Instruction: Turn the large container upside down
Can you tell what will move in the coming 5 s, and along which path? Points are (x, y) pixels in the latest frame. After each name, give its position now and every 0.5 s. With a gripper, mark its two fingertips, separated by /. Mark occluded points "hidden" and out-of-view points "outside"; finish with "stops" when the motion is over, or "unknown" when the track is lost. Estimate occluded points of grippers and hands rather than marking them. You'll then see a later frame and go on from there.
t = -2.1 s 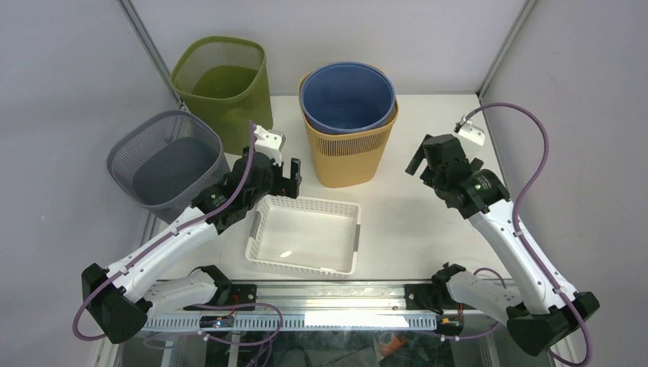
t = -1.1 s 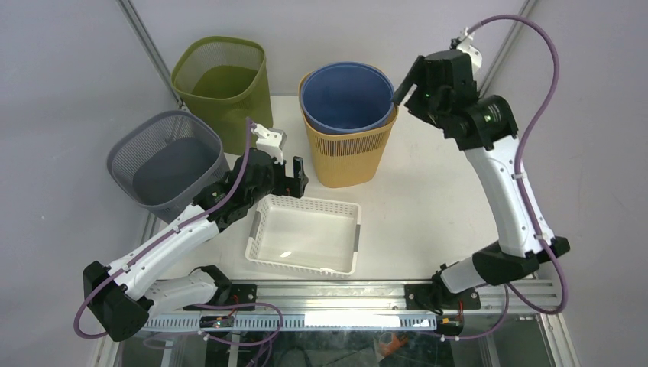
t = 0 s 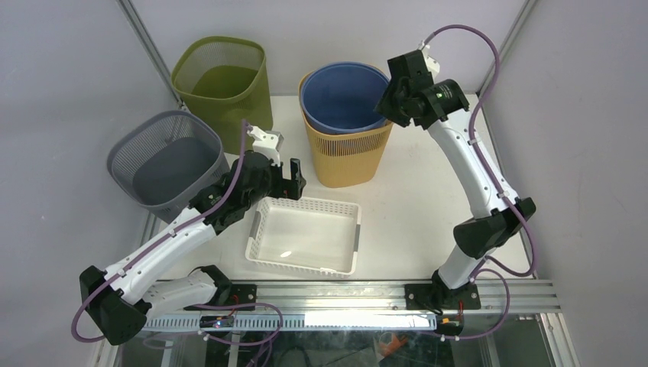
large blue bucket: (346, 116) (341, 116) (342, 97) (355, 57) (414, 37) (476, 59) (445, 147) (416, 167) (408, 161) (414, 156) (414, 155)
yellow slotted bin: (346, 128) (342, 129) (339, 127) (338, 123) (337, 121) (337, 121) (337, 118) (337, 96) (339, 83) stops
robot's left gripper: (275, 175)/(304, 181) (273, 175)/(302, 181) (272, 177)/(301, 183) (271, 179)/(300, 184) (274, 179)/(303, 184) (297, 175)/(324, 186) (327, 179)/(354, 188) (322, 138)/(349, 139) (313, 119)/(340, 117) (304, 130)/(331, 129) (279, 167)/(307, 166)
robot's right gripper: (380, 110)/(390, 115) (383, 110)/(384, 110) (382, 96)/(382, 96) (401, 62)/(401, 62) (467, 47)/(467, 47) (546, 81)/(546, 81) (497, 157)/(497, 157) (464, 171)/(464, 171) (451, 161)/(458, 168) (440, 112)/(473, 128) (353, 139)/(383, 136)

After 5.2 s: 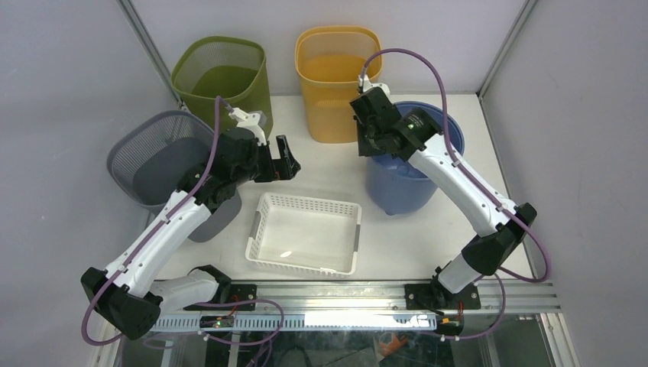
large blue bucket: (414, 155) (413, 156) (397, 148) (368, 161) (364, 166) (368, 168) (369, 170) (369, 174) (367, 179) stops
robot's left gripper: (270, 168)/(299, 166) (266, 168)/(296, 165) (263, 164)/(293, 162) (272, 164)/(301, 163) (275, 162)/(303, 161) (286, 172)/(313, 171) (295, 173)/(320, 172) (289, 171)/(315, 168) (298, 171)/(320, 166) (307, 178)/(326, 172) (310, 178)/(328, 172)
robot's right gripper: (364, 147)/(370, 146) (370, 145)/(370, 145) (377, 123)/(377, 123) (398, 131)/(398, 131) (408, 144)/(409, 145) (414, 141)/(421, 147) (406, 142)/(417, 147) (409, 141)/(421, 146) (412, 153)/(427, 158) (407, 161)/(429, 170) (406, 173)/(421, 179)

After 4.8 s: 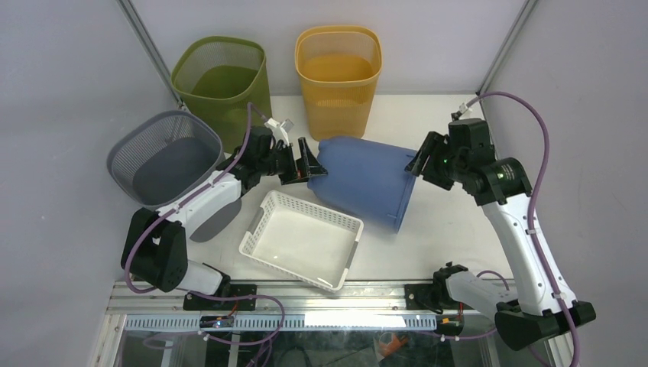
large blue bucket: (364, 180) (368, 179) (370, 176) (371, 172) (375, 166) (376, 160) (380, 156) (399, 149) (423, 151) (422, 124) (408, 123)
robot's left gripper: (309, 178)/(327, 172) (313, 179)/(330, 172) (314, 176)/(331, 170) (313, 178)/(328, 172) (319, 162)/(331, 154) (338, 148)/(343, 140) (345, 150)/(348, 145) (337, 150)/(342, 146) (335, 152)/(342, 148) (320, 158)/(335, 155) (300, 165)/(320, 161)
robot's right gripper: (407, 168)/(423, 175) (407, 177)/(418, 181) (409, 173)/(414, 175) (410, 170)/(414, 171) (422, 155)/(424, 157) (427, 146)/(429, 147) (431, 147)/(432, 148) (445, 185)/(446, 186) (453, 186)/(460, 195) (432, 149)/(447, 160) (350, 158)/(371, 161)

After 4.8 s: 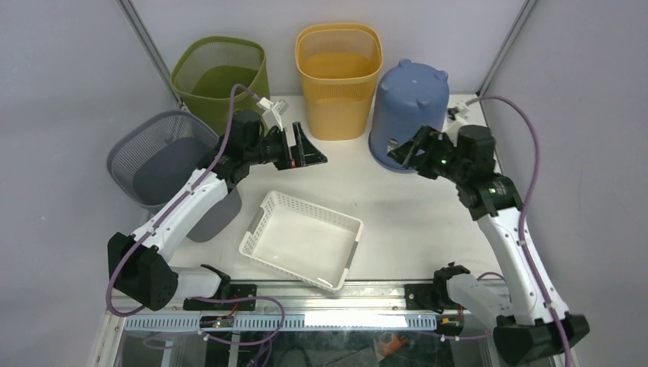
large blue bucket: (409, 117) (407, 131) (408, 127) (450, 120) (446, 120) (449, 112) (452, 105) stops
white perforated tray: (302, 240) (302, 240) (302, 240) (302, 240) (302, 240) (302, 240) (302, 240) (301, 240) (323, 227) (361, 209) (411, 203)
robot's left gripper: (308, 162)/(326, 158) (293, 169)/(315, 164) (288, 172)/(310, 167) (289, 173)/(311, 169) (288, 177)/(310, 173) (287, 183)/(309, 181) (312, 218)/(337, 226) (339, 246)/(365, 260) (360, 251)/(361, 252) (406, 219)/(408, 220) (427, 179)/(428, 179)
robot's right gripper: (389, 153)/(406, 160) (337, 143)/(359, 145) (345, 128)/(371, 125) (368, 144)/(396, 140) (410, 139)/(436, 146) (416, 131)/(440, 142) (378, 190)/(402, 197) (403, 153)/(430, 165) (423, 155)/(450, 170) (464, 122)/(497, 140) (493, 120)/(529, 141)

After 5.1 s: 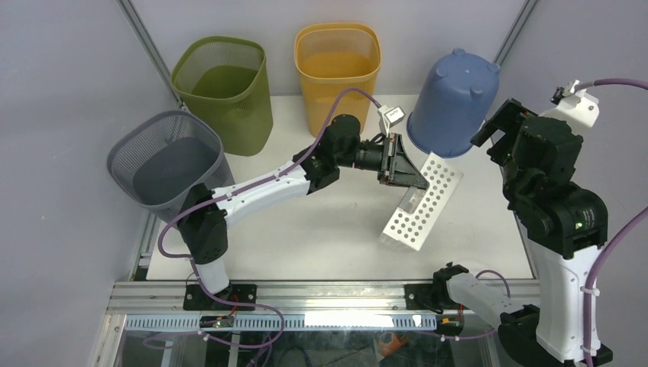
white perforated tray: (420, 203) (401, 205) (390, 202) (379, 195) (376, 192) (382, 199) (390, 209) (391, 209) (395, 209) (444, 213) (468, 212)
robot's left gripper: (427, 183)/(428, 183) (408, 181)/(408, 180) (388, 167)/(388, 166) (373, 158)/(373, 156) (352, 158)/(352, 156) (338, 184)/(346, 177) (323, 181)/(341, 175) (288, 156)/(313, 151) (273, 153)/(298, 146) (275, 157)/(300, 150) (296, 145)/(322, 144)
robot's right gripper: (489, 122)/(525, 142) (479, 128)/(515, 145) (414, 153)/(445, 162) (395, 160)/(421, 166) (393, 165)/(418, 171) (390, 176)/(415, 183) (387, 179)/(411, 186) (323, 220)/(349, 215) (303, 201)/(330, 202) (374, 204)/(403, 213) (402, 192)/(428, 206)

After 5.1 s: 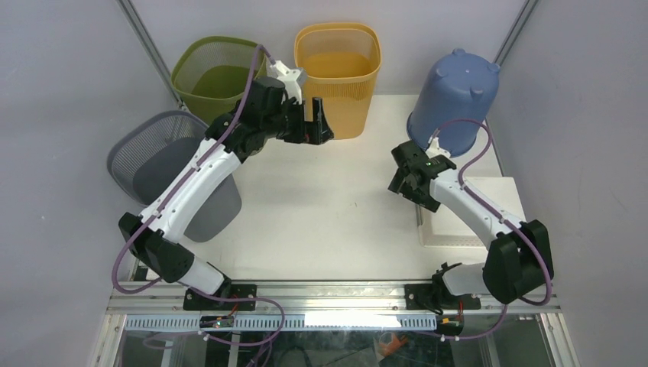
yellow slotted bin: (337, 79) (337, 79) (337, 79) (338, 81) (342, 92) (347, 125) (347, 156) (346, 154) (345, 154) (341, 155) (333, 154)
robot's left gripper: (305, 132)/(332, 134) (306, 78)/(338, 83) (289, 110)/(320, 112) (273, 128)/(304, 129) (274, 130)/(305, 131) (274, 116)/(302, 121) (284, 129)/(311, 131) (291, 138)/(318, 137) (296, 146)/(323, 144) (277, 136)/(304, 130) (275, 135)/(302, 130)
robot's right gripper: (400, 191)/(427, 205) (384, 164)/(412, 175) (363, 72)/(392, 84) (373, 69)/(390, 80) (385, 92)/(386, 93) (397, 154)/(398, 154) (382, 189)/(398, 197) (384, 185)/(406, 197) (355, 160)/(364, 174) (337, 154)/(339, 161) (340, 170)/(340, 170)

